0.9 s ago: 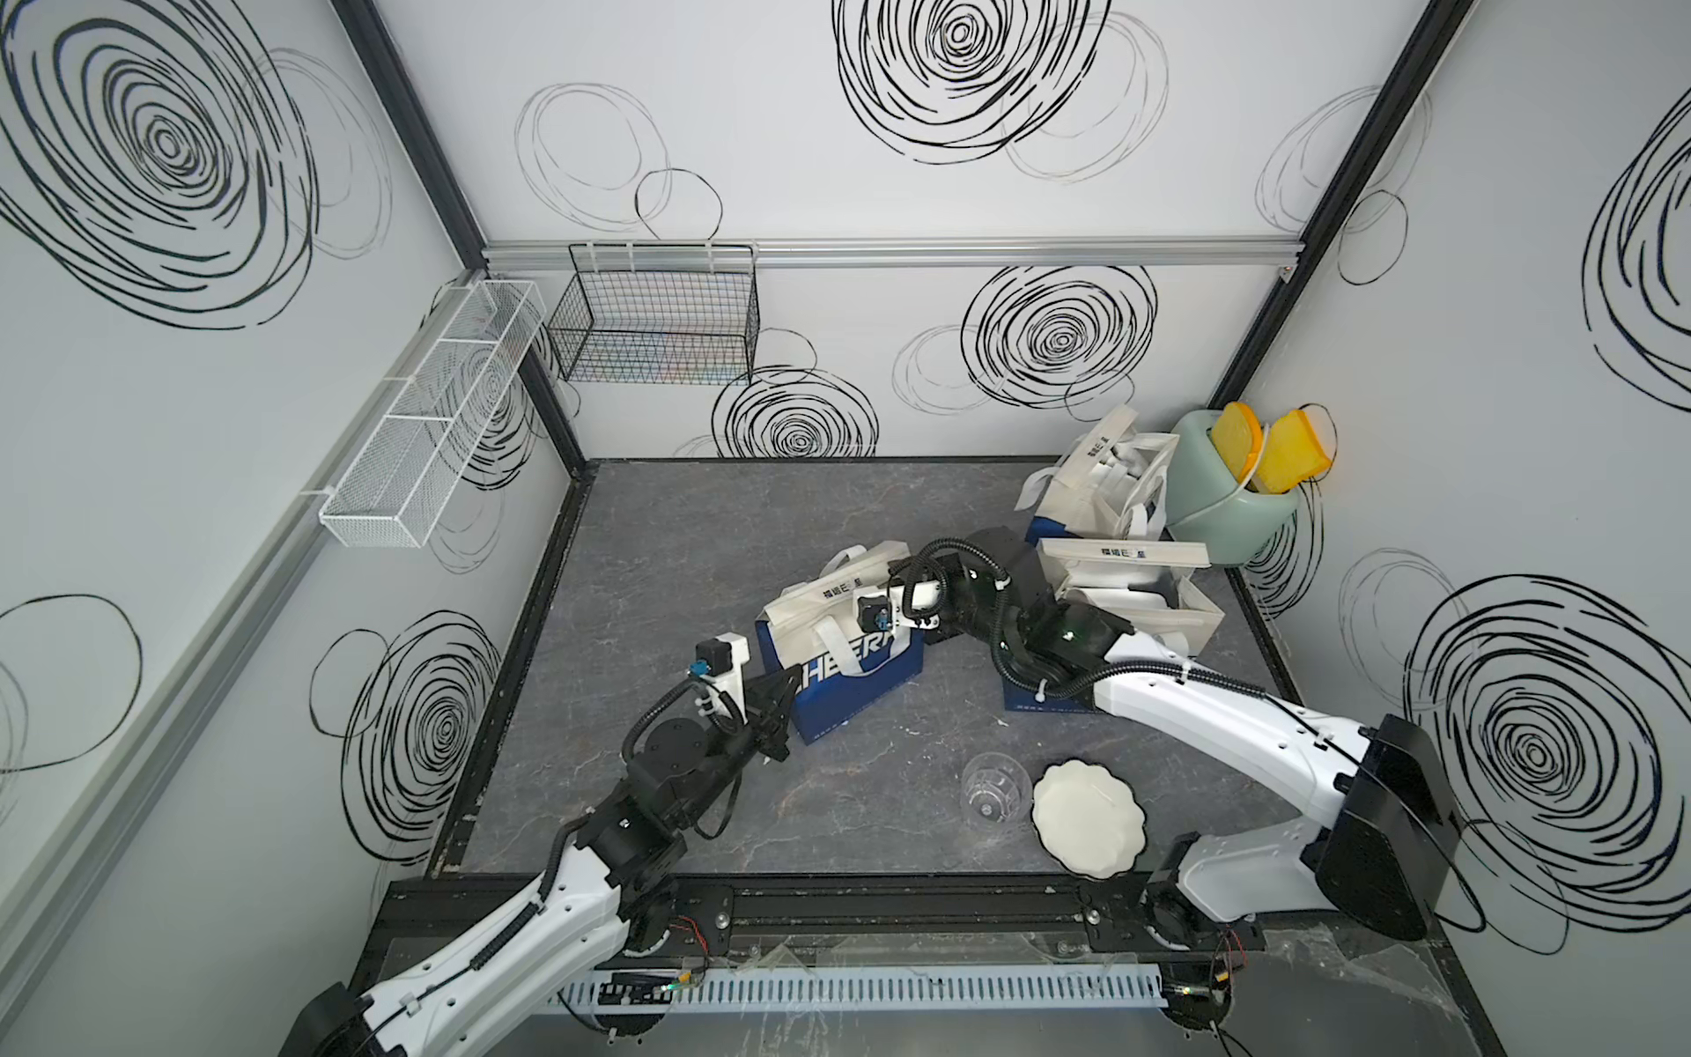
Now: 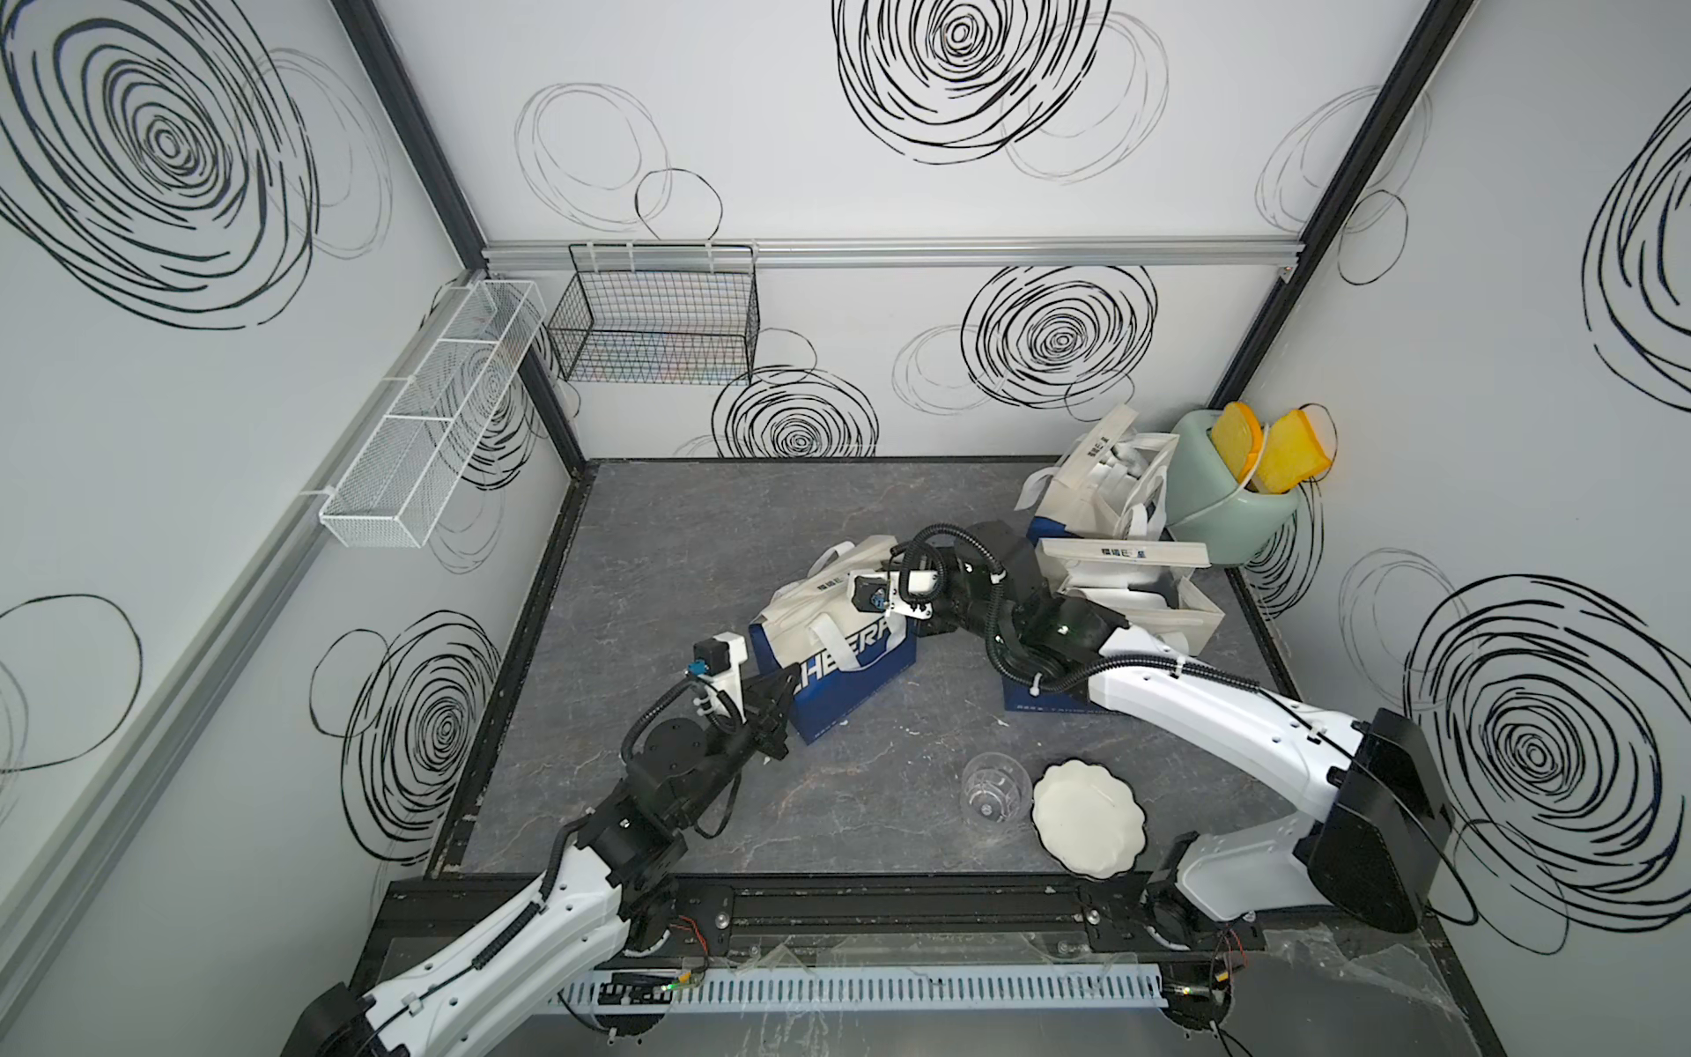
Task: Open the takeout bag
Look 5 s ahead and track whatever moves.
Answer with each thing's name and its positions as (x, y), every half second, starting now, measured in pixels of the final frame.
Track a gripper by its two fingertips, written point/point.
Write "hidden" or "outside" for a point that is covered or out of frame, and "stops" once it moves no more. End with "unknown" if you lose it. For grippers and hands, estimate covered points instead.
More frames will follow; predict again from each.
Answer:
robot's left gripper: (796, 667)/(798, 667) (797, 667)/(799, 667) (798, 669)/(799, 669) (798, 668)/(800, 669) (778, 671)/(809, 677) (738, 631)/(790, 635) (696, 622)/(759, 618) (680, 637)/(746, 631) stops
robot's right gripper: (887, 563)/(887, 563) (883, 554)/(883, 554) (885, 511)/(885, 510) (889, 508)/(889, 508) (879, 504)/(898, 468) (953, 567)/(1007, 509) (1030, 642)/(1090, 603) (1023, 665)/(1074, 642) (1022, 687)/(1062, 685) (1039, 698)/(1070, 700) (1041, 668)/(1071, 670)

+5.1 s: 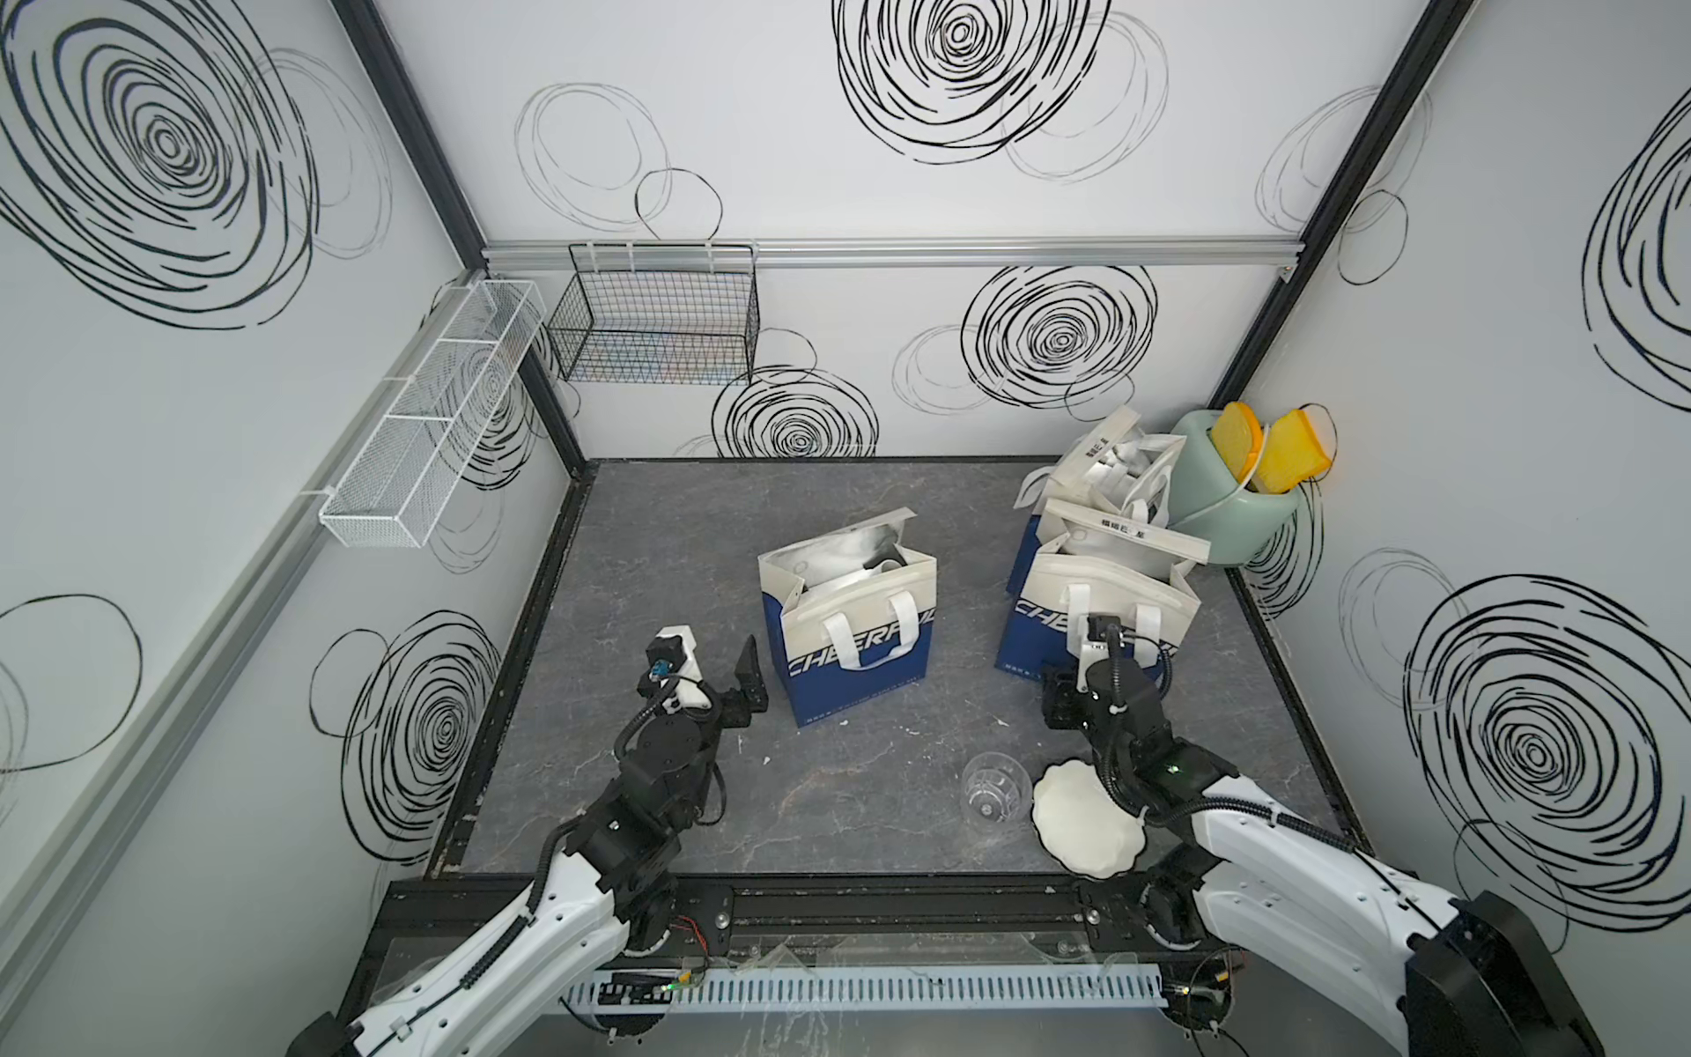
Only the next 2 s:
blue and white takeout bag: (1094, 600) (1101, 584) (1110, 576) (1122, 572) (1120, 565)
robot's left gripper: (683, 644)/(750, 639) (667, 642)/(733, 633) (613, 638)/(679, 619) (635, 621)/(699, 612) (661, 602)/(725, 602)
robot's right gripper: (1044, 666)/(1073, 668) (1049, 651)/(1079, 653) (1076, 628)/(1119, 629) (1099, 636)/(1148, 640) (1089, 613)/(1153, 616)

